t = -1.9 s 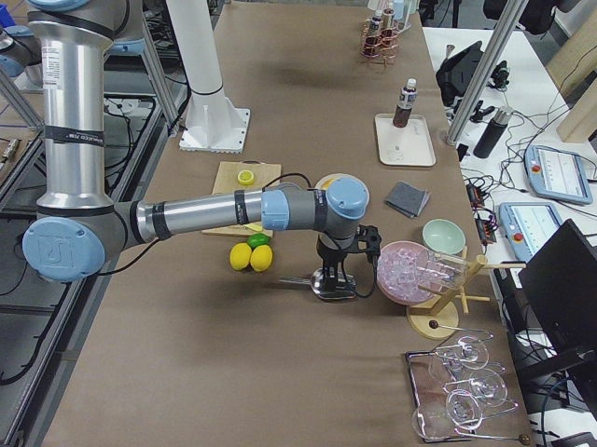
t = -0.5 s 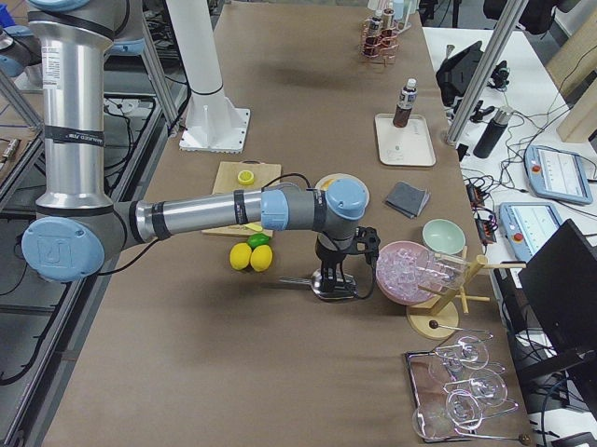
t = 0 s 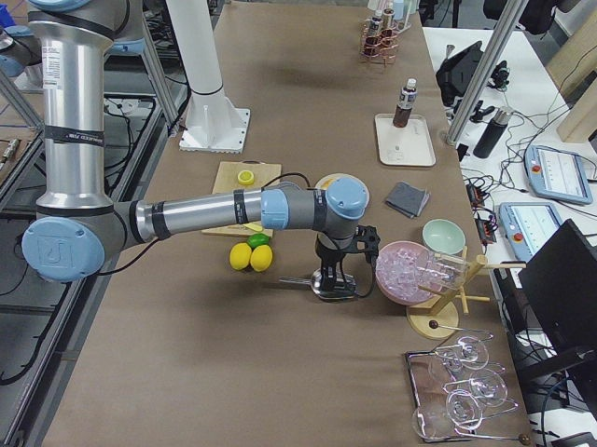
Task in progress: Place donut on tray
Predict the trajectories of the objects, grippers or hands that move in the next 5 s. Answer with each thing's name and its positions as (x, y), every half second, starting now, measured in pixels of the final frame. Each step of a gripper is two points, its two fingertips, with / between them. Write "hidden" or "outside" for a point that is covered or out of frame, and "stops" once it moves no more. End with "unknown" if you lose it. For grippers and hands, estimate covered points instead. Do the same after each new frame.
white plate with yellow donut: (340, 194) (340, 194) (340, 194) (340, 194) (340, 194) (340, 194) (341, 193) (341, 192) (342, 186) (344, 166) (349, 148)
black robot gripper: (327, 291)/(327, 282) (328, 280)/(329, 272) (330, 263)/(331, 255) (333, 247)/(334, 239) (339, 238)/(340, 231) (346, 230)/(346, 222) (347, 226)/(347, 219) (347, 222)/(347, 216) (349, 215)/(349, 209) (353, 198)/(353, 191) (360, 181)/(359, 174)

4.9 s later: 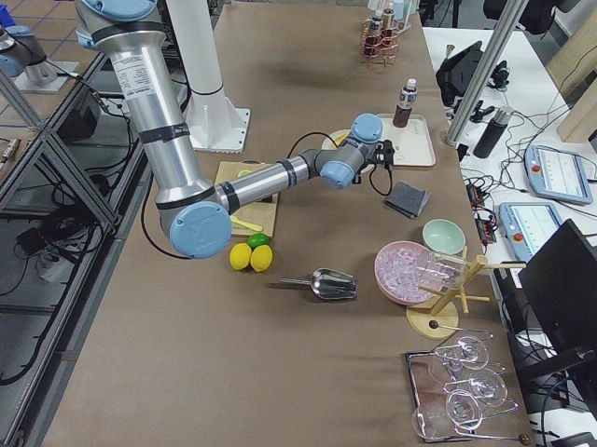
white plate with yellow donut: (346, 148) (370, 144) (393, 140) (396, 140) (398, 142) (401, 143) stops
black robot gripper: (357, 183)/(356, 176) (379, 170)/(378, 165) (400, 158)/(399, 153) (398, 156)/(398, 152) (400, 155)/(400, 150) (404, 153)/(404, 148) (407, 152)/(408, 146) (406, 152)/(407, 147) (406, 153)/(407, 147) (398, 173)/(399, 167) (383, 215)/(384, 209)

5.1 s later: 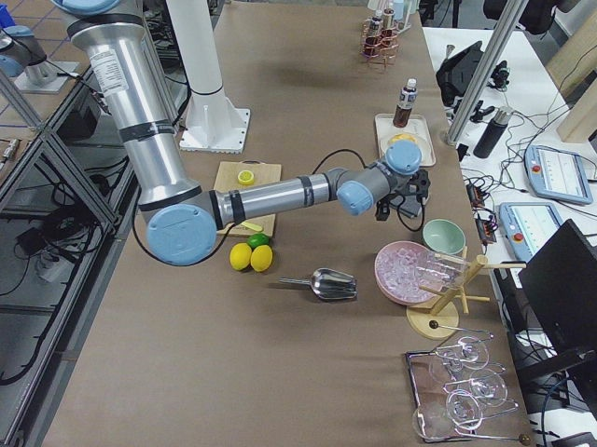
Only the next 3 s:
black robot gripper: (381, 221)/(382, 214) (367, 258)/(367, 251) (353, 296)/(353, 288) (339, 300)/(338, 292) (331, 310)/(330, 301) (324, 322)/(323, 314) (320, 330)/(319, 321)

